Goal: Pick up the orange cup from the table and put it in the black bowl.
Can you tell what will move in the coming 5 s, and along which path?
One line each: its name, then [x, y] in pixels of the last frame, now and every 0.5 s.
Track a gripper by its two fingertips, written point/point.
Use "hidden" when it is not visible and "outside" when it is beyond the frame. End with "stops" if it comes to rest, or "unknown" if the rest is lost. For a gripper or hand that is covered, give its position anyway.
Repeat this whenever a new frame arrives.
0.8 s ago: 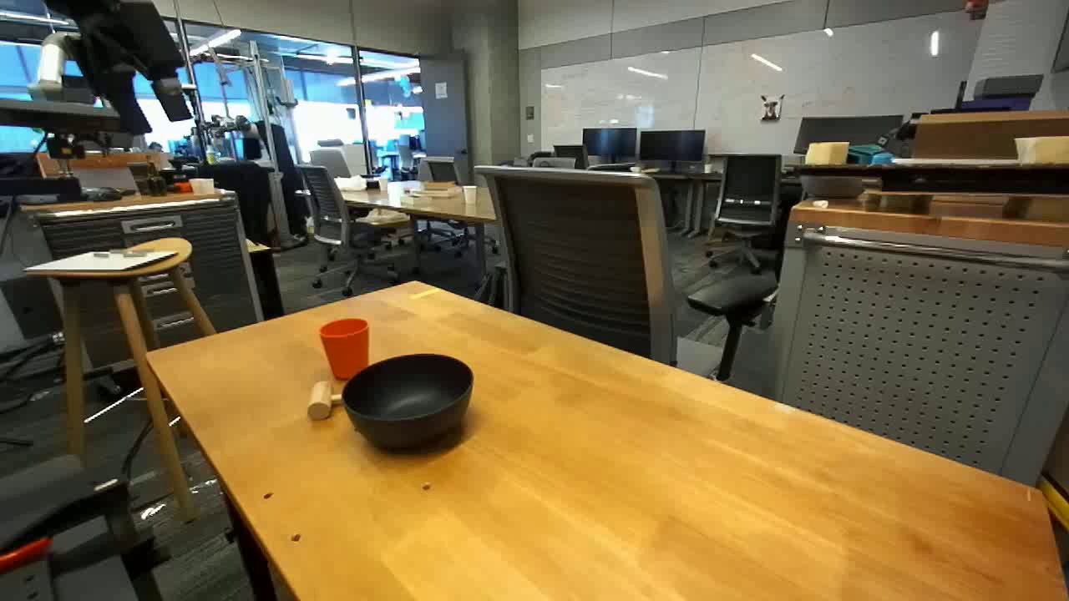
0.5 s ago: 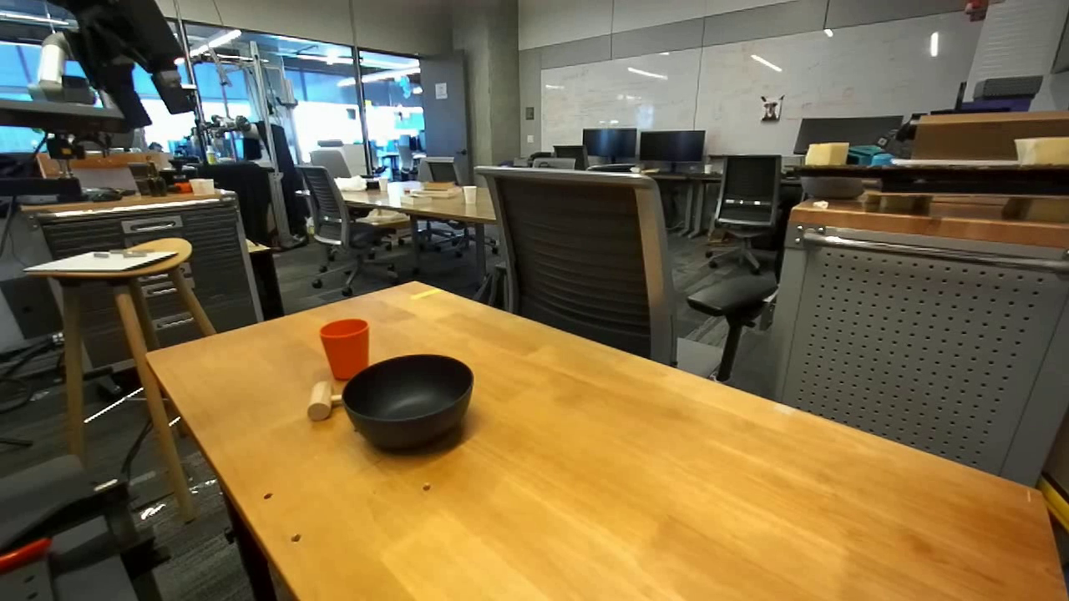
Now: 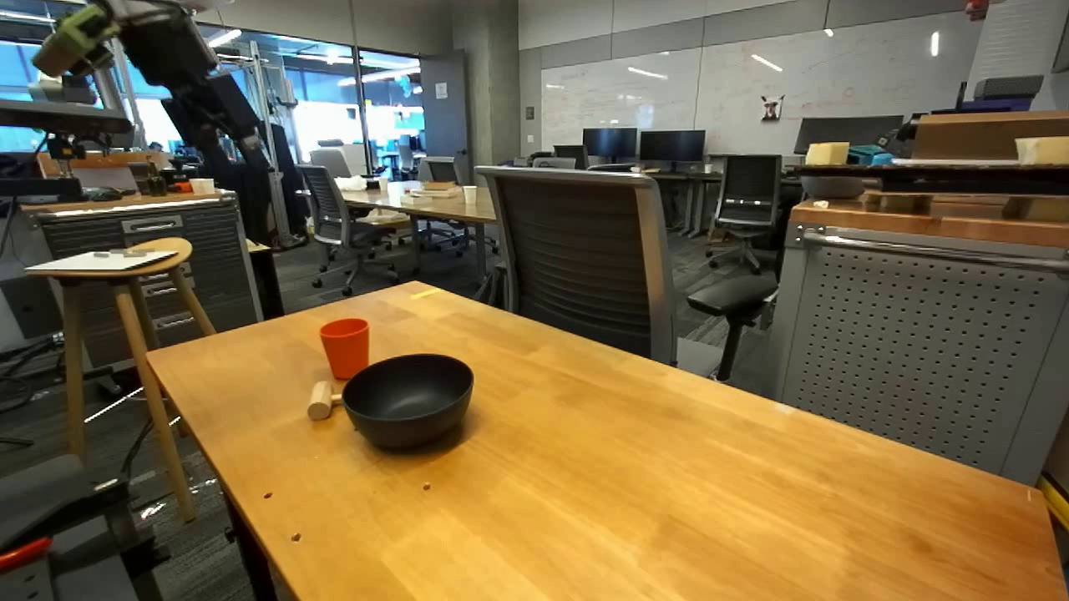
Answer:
orange cup: [346, 347] [346, 347] [346, 347] [345, 349] [330, 350] [344, 304] [378, 296] [396, 321] [390, 351] [385, 379] [395, 380]
gripper: [260, 166]/[229, 174] [346, 246]/[320, 249] [368, 308]/[345, 303] [364, 351]/[349, 342] [345, 359]/[342, 355] [337, 324]/[336, 322] [396, 265]/[395, 265] [383, 352]/[384, 351] [379, 382]/[380, 379] [360, 384]/[361, 362] [324, 299]/[304, 283]

